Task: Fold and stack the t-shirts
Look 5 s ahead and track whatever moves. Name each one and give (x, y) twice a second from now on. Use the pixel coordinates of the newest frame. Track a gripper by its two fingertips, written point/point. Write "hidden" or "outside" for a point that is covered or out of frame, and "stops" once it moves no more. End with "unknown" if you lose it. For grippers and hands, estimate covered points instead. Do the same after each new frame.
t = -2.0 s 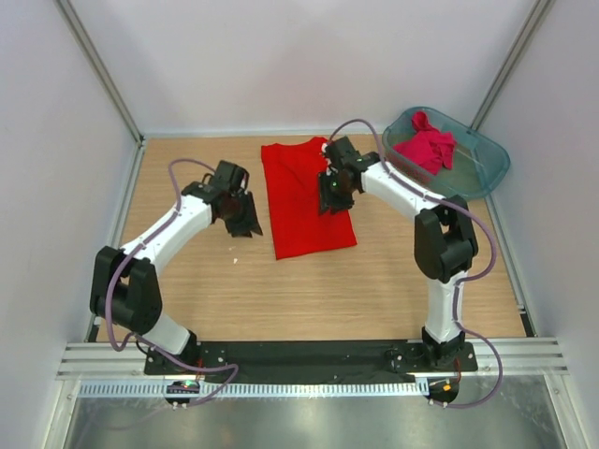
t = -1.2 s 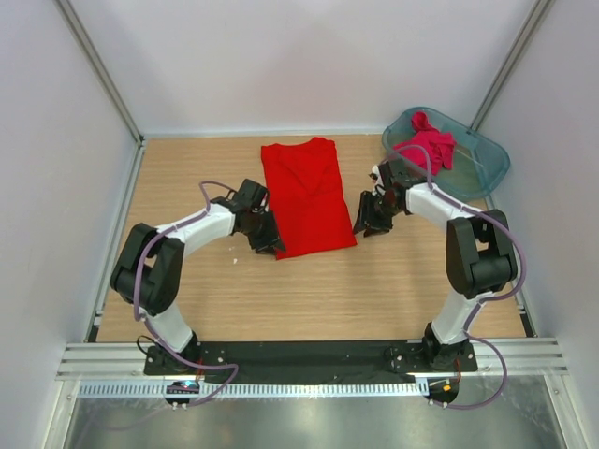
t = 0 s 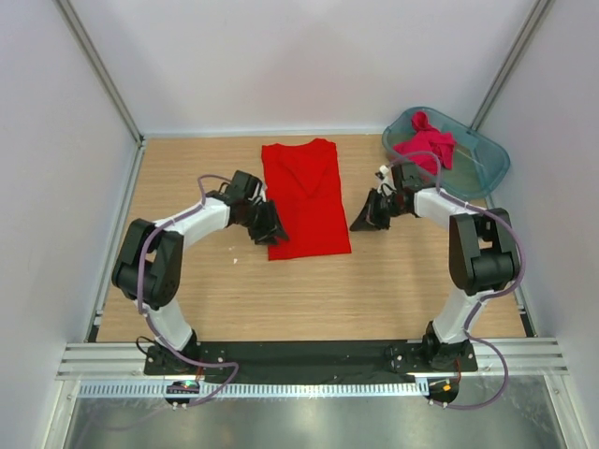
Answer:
robot's left gripper: (279, 243)/(288, 238) (282, 211)/(283, 210) (283, 209)/(284, 208) (267, 201)/(279, 195) (253, 264)/(266, 255) (256, 264)/(268, 253) (256, 264)/(265, 252) (258, 264)/(267, 252) (264, 259)/(272, 247) (269, 263)/(276, 251) (271, 256)/(272, 254)
robot's right gripper: (351, 229)/(351, 229) (315, 204)/(315, 204) (342, 195)/(342, 195) (356, 202)/(364, 207) (349, 245)/(361, 249) (344, 250)/(354, 256) (343, 247)/(350, 255) (347, 247)/(351, 252) stops

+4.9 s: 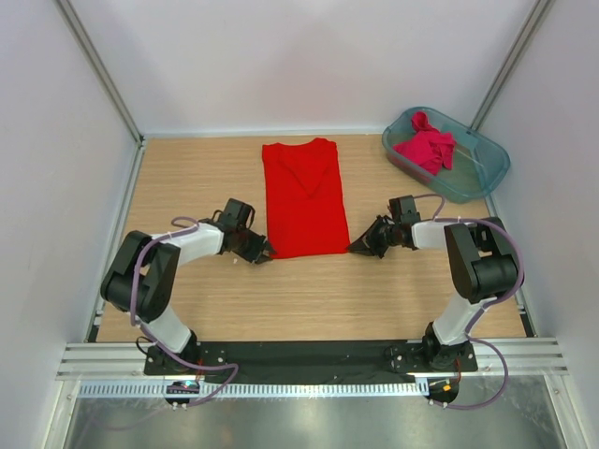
red t-shirt: (305, 199) (302, 204) (300, 236) (298, 254) (295, 240) (292, 226) (293, 220) (295, 216) (301, 210) stops
robot's left gripper: (271, 257)/(273, 253) (266, 257)/(266, 257) (262, 291)/(262, 291) (255, 322)/(255, 322) (254, 275)/(254, 275) (257, 199)/(257, 199) (259, 188)/(259, 188) (266, 183)/(266, 183) (263, 182)/(272, 177) (259, 174)/(266, 171) (271, 215)/(276, 214)
robot's right gripper: (349, 250)/(349, 250) (347, 253)/(347, 253) (351, 284)/(351, 284) (358, 315)/(358, 315) (336, 250)/(336, 250) (321, 200)/(321, 200) (324, 195)/(324, 195) (330, 195)/(330, 195) (339, 189)/(341, 190) (347, 179)/(358, 183) (321, 223)/(321, 223)

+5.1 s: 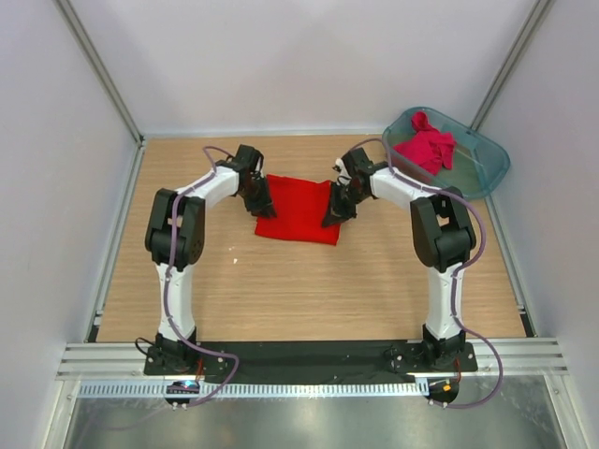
red t-shirt: (301, 210) (301, 221) (297, 232) (296, 232) (294, 230) (292, 229) (292, 229) (290, 224) (290, 224) (290, 224) (278, 218)
robot's left gripper: (271, 217)/(276, 216) (273, 231)/(277, 230) (271, 218)/(278, 216) (263, 218)/(269, 216) (261, 215)/(268, 212) (261, 197)/(269, 193) (258, 216)/(263, 213) (247, 209)/(260, 201) (230, 204)/(250, 196) (239, 213)/(255, 207) (253, 211)/(253, 211)
robot's right gripper: (324, 225)/(324, 225) (345, 236)/(345, 236) (317, 211)/(317, 211) (301, 194)/(301, 194) (310, 182)/(310, 182) (315, 174)/(315, 174) (307, 194)/(307, 194) (322, 182)/(322, 182) (337, 182)/(342, 185) (350, 216)/(356, 218) (350, 223)/(356, 225)

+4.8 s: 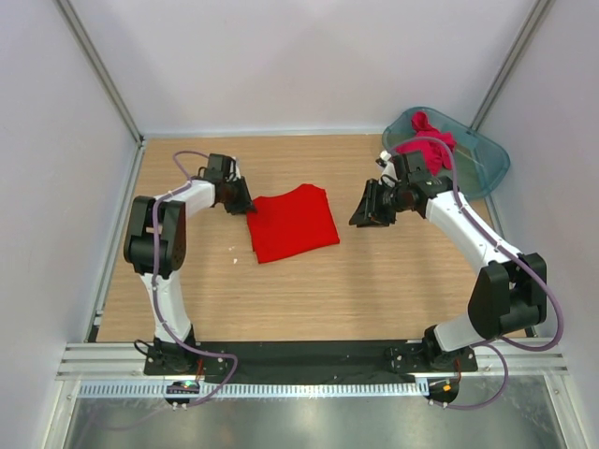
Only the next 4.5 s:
red t-shirt: (291, 224) (255, 210) (214, 190) (181, 170) (173, 165) stops
robot's left gripper: (252, 212)/(256, 210) (225, 191)/(225, 191) (182, 165)/(183, 166) (152, 137)/(153, 137) (155, 139)/(156, 139) (148, 142)/(153, 143) (139, 135)/(164, 137) (234, 167)/(269, 172) (234, 256)/(259, 253) (255, 274)/(265, 270)
robot's right gripper: (351, 222)/(357, 224) (350, 236)/(357, 238) (359, 251)/(365, 252) (359, 256)/(364, 256) (355, 253)/(358, 254) (355, 246)/(359, 247) (357, 244)/(361, 244) (368, 263)/(373, 265) (352, 272)/(364, 289) (363, 263)/(368, 275)

